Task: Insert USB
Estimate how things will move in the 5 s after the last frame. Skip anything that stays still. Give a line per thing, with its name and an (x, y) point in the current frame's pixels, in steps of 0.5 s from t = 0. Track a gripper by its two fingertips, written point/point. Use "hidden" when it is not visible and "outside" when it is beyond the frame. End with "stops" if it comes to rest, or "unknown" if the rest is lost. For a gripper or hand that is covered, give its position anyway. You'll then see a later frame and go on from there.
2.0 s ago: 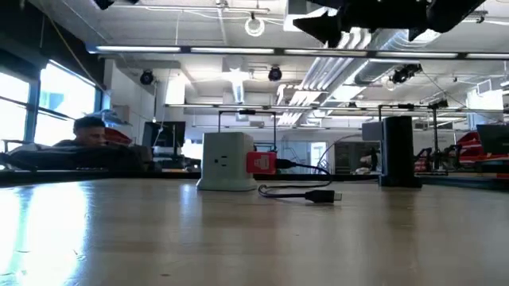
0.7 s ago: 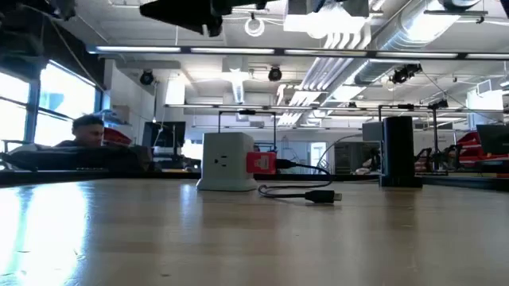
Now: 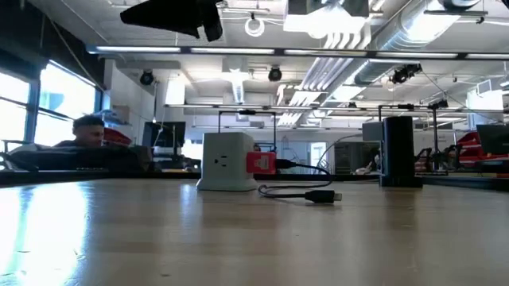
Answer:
right gripper: (127, 0)/(120, 16) (118, 0)/(112, 0) (117, 0)/(111, 4) (120, 0)/(114, 11) (119, 0)/(114, 11) (119, 0)/(114, 13) (119, 0)/(114, 13) outside outside outside outside

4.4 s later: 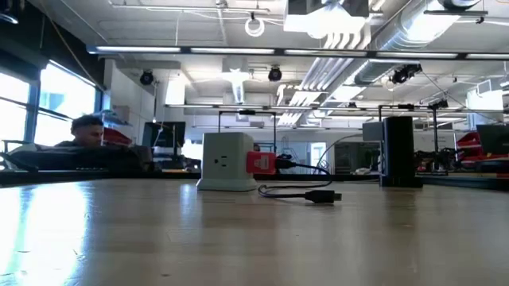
red USB charger: hidden hidden hidden hidden (84, 153) (77, 101) (6, 72) (10, 68) hidden (10, 67) (12, 65)
white USB cable: hidden hidden hidden (21, 195) (60, 204) (83, 205) (83, 205) (84, 205) (134, 200) (134, 200) (122, 203)
left gripper: outside outside outside outside (74, 171)/(92, 150) (66, 113)/(94, 87) (0, 83)/(18, 62) (0, 79)/(25, 57) outside (0, 78)/(33, 56) (0, 77)/(36, 56)
right gripper: outside outside outside (101, 136)/(171, 128) (168, 123)/(213, 111) (31, 88)/(96, 103) (0, 79)/(0, 108) (0, 155)/(36, 195) (42, 197)/(145, 172) (0, 202)/(64, 195) (0, 209)/(47, 195)

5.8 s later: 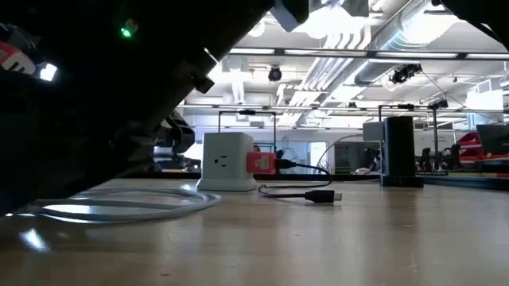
red USB charger: (14, 63) hidden hidden hidden hidden hidden hidden hidden (96, 2) (117, 11) (131, 16)
white USB cable: (119, 203) (124, 184) (126, 169) (101, 174) (88, 175) (88, 173) (105, 169) (160, 165) (200, 162) (206, 161) (209, 160)
left gripper: (0, 76)/(38, 57) outside outside outside outside outside outside outside (94, 0)/(127, 0) (116, 8)/(142, 21) (132, 11)/(153, 33)

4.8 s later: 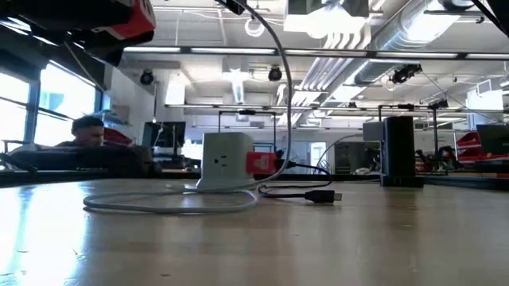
red USB charger: (131, 17) (131, 13) (130, 14) (131, 13) (134, 10) (136, 9) (135, 5) hidden (127, 2) stops
left gripper: (131, 13)/(153, 36) (132, 6)/(154, 28) (133, 8)/(154, 30) (133, 7)/(154, 29) (137, 1)/(157, 22) (139, 1)/(159, 19) (133, 0)/(153, 6) (129, 0)/(148, 1) (132, 0)/(152, 3) stops

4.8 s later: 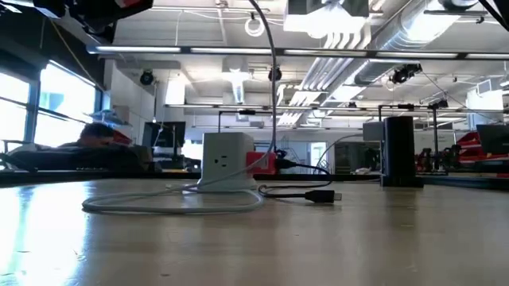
red USB charger: (127, 2) (127, 2) (126, 2) hidden hidden (135, 12) (132, 14) (115, 16) (125, 10) hidden hidden
left gripper: (133, 0)/(153, 4) (133, 0)/(153, 3) (132, 0)/(152, 1) (129, 0)/(148, 0) (127, 0)/(145, 2) (137, 3)/(154, 17) (135, 2)/(156, 28) (105, 0)/(139, 35) (115, 0)/(151, 21) (118, 0)/(142, 0) (123, 0)/(147, 0)

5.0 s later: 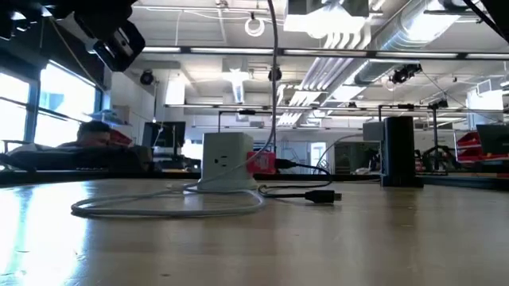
white USB cable: (200, 164) (203, 164) (263, 180) (376, 221) hidden hidden hidden hidden hidden hidden hidden
left gripper: (123, 0)/(147, 0) (140, 0)/(158, 0) (159, 0)/(171, 0) (184, 0)/(194, 15) (198, 0)/(209, 13) (201, 0)/(213, 9) (200, 0)/(212, 11) (199, 0)/(212, 15) stops

